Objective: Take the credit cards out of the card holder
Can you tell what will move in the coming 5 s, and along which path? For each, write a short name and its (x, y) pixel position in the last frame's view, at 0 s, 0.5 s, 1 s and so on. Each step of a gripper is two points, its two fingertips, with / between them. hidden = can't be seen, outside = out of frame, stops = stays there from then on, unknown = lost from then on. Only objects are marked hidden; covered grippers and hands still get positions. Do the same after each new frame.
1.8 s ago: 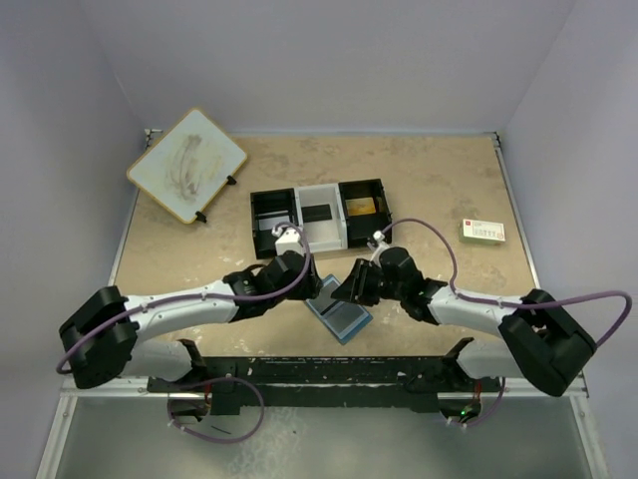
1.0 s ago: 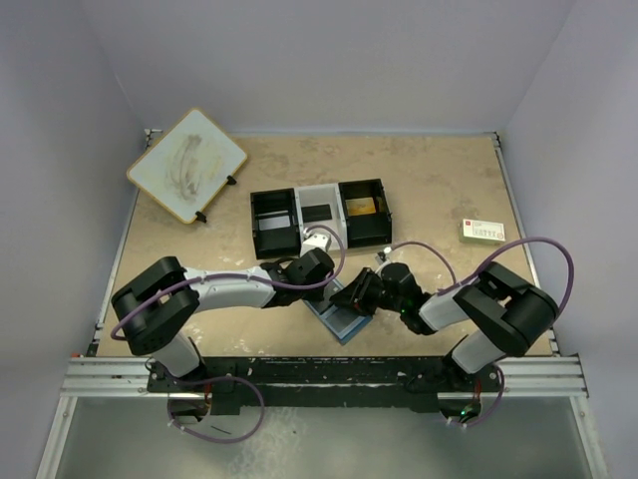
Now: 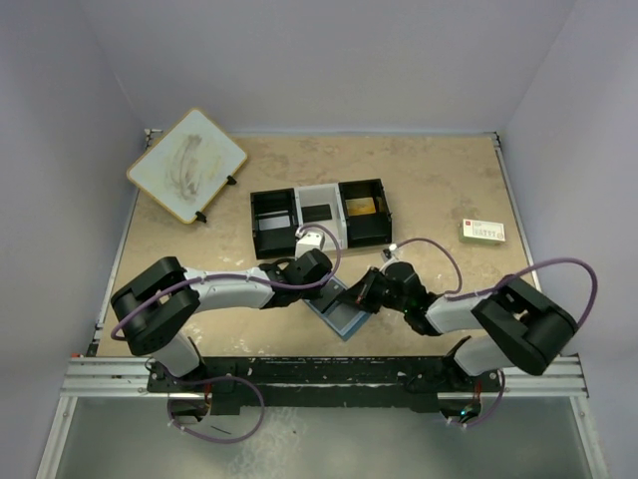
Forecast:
black credit card: (330, 297) (337, 306) (337, 306) (338, 305) (338, 305) (339, 305) (346, 300) (356, 286) (366, 271) (367, 252) (340, 226)
robot's left gripper: (317, 287)/(318, 287) (315, 286)/(318, 286) (325, 286)/(335, 287) (318, 294)/(323, 294) (319, 293)/(322, 294) (319, 294)/(322, 294) (320, 294)/(321, 294) (320, 291)/(320, 291) (315, 292)/(315, 292) (305, 285)/(305, 285) (266, 288)/(290, 283)
robot's right gripper: (337, 297)/(337, 297) (343, 306)/(343, 306) (343, 307)/(343, 307) (341, 305)/(342, 305) (336, 301)/(338, 303) (333, 303)/(334, 304) (344, 301)/(344, 301) (355, 292)/(355, 292) (369, 277)/(369, 277) (371, 255)/(371, 255) (344, 230)/(344, 230)

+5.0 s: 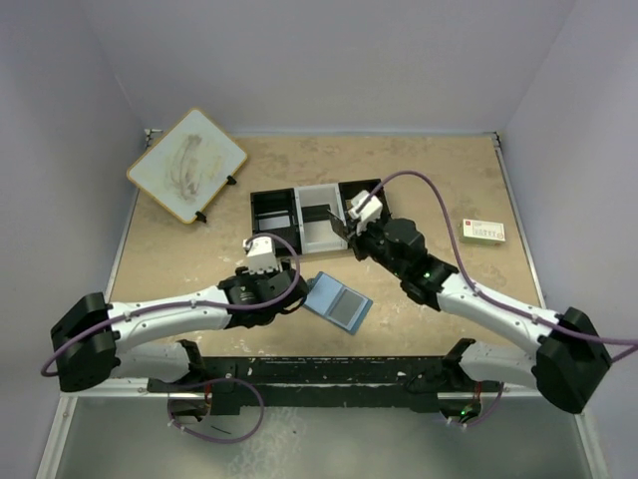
black credit card: (338, 224) hidden hidden hidden hidden (317, 213) stops
robot's left gripper: (264, 288)/(289, 283) (252, 296)/(275, 286) (250, 298)/(274, 288) (247, 298)/(271, 288) (247, 298)/(271, 289) (253, 296)/(278, 287) (281, 299)/(302, 293) (298, 307)/(317, 304) (297, 297)/(317, 295) (302, 294)/(318, 295) (307, 297)/(313, 298)
robot's right gripper: (342, 228)/(342, 228) (322, 211)/(322, 211) (320, 210)/(320, 210) (317, 210)/(317, 210) (311, 214)/(314, 207) (328, 199)/(334, 196) (351, 265)/(362, 264) (353, 289)/(364, 289) (352, 300)/(361, 304) (350, 302)/(357, 307) (351, 303)/(357, 308)

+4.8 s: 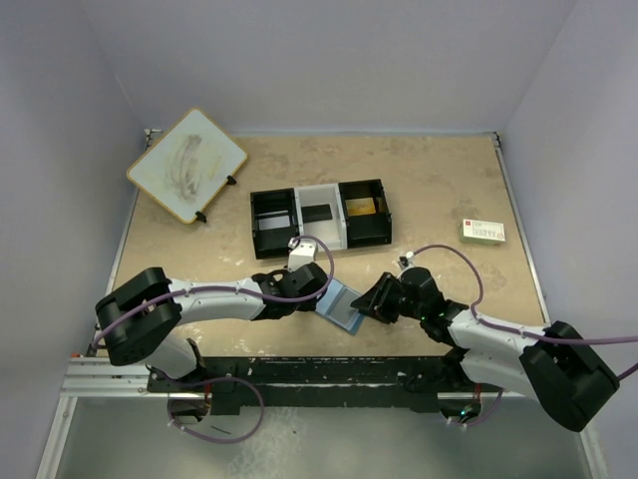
black credit card: (346, 307) (347, 305) (349, 303) (348, 301) (340, 299) (333, 298) stops
robot's left gripper: (306, 296)/(315, 297) (309, 299)/(312, 300) (312, 301)/(315, 301) (313, 301)/(315, 301) (303, 289)/(307, 289) (294, 288)/(300, 287) (292, 288)/(305, 287) (294, 288)/(310, 286) (319, 292)/(326, 292) (325, 297)/(329, 297) (325, 295)/(325, 295)
robot's right gripper: (351, 304)/(358, 309) (351, 303)/(357, 308) (348, 295)/(356, 301) (347, 295)/(354, 300) (334, 285)/(342, 290) (329, 286)/(337, 290) (336, 290)/(345, 295) (333, 298)/(340, 304) (338, 299)/(342, 303) stops

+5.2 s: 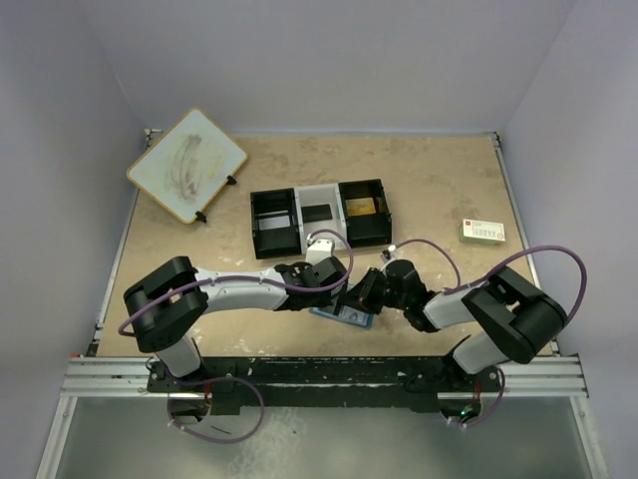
black credit card: (335, 298) (338, 298) (344, 300) (343, 300) (343, 300) (343, 300) (343, 300) (343, 300) (343, 300) (348, 290) (353, 276)
robot's left gripper: (324, 295)/(324, 295) (324, 295)/(324, 295) (324, 295)/(324, 295) (324, 295)/(324, 295) (324, 296)/(324, 296) (334, 285)/(337, 285) (329, 295)/(330, 295) (329, 295)/(329, 295) (329, 295)/(329, 295) (326, 295)/(326, 295) (321, 281)/(324, 281)
robot's right gripper: (339, 299)/(341, 300) (343, 299)/(344, 299) (343, 296)/(347, 299) (341, 296)/(341, 297) (343, 298)/(343, 298) (344, 299)/(344, 299) (343, 299)/(343, 299) (340, 298)/(341, 299) (340, 299)/(340, 299) (345, 298)/(345, 298) (356, 275)/(356, 275)

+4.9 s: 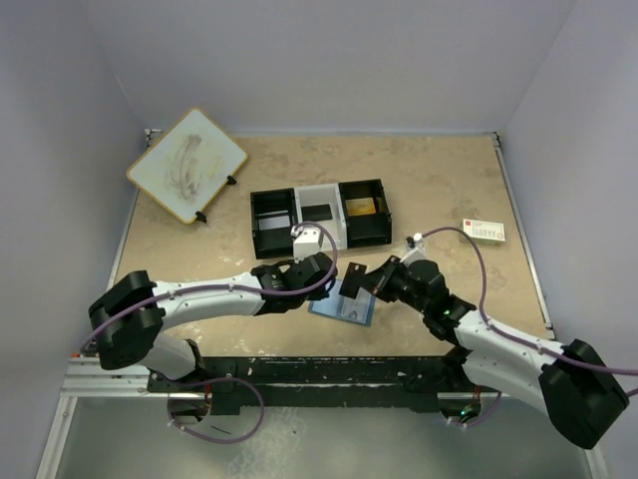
black credit card: (352, 279) (353, 254) (338, 234) (327, 220) hidden hidden hidden hidden hidden (318, 215) (318, 215)
robot's left gripper: (322, 283)/(324, 283) (286, 274)/(306, 271) (214, 244)/(238, 234) (189, 247)/(215, 236) (184, 248)/(212, 236) stops
robot's right gripper: (355, 279)/(355, 279) (357, 254)/(357, 254) (340, 233)/(340, 233) (322, 212)/(322, 212) (322, 205)/(322, 205) (323, 198)/(323, 198) (317, 204)/(317, 204) (315, 210)/(315, 210) (315, 222)/(316, 208) (313, 207)/(318, 190) (336, 179)/(345, 173)

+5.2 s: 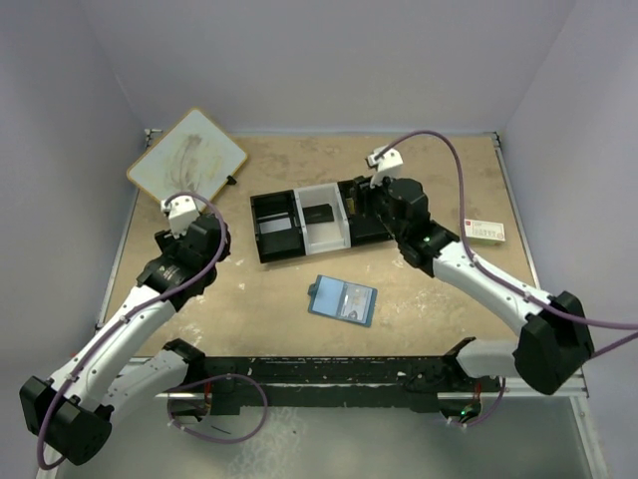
blue card holder: (343, 300) (343, 300) (343, 301) (340, 304) (334, 306) (331, 304) stops
robot's left gripper: (184, 251)/(211, 239) (234, 259)/(258, 251) (269, 297)/(292, 291) (296, 313)/(318, 310) (303, 322)/(322, 319) (290, 314)/(306, 308) (296, 313)/(311, 308) (307, 302)/(318, 300) (313, 303)/(319, 301) (312, 303)/(316, 302) (302, 307)/(309, 305)
robot's right gripper: (351, 189)/(368, 183) (358, 263)/(377, 261) (352, 278)/(368, 276) (353, 300)/(366, 299) (339, 330)/(347, 328) (307, 331)/(314, 328) (323, 307)/(333, 306) (323, 302)/(329, 301) (321, 301)/(325, 301) stops

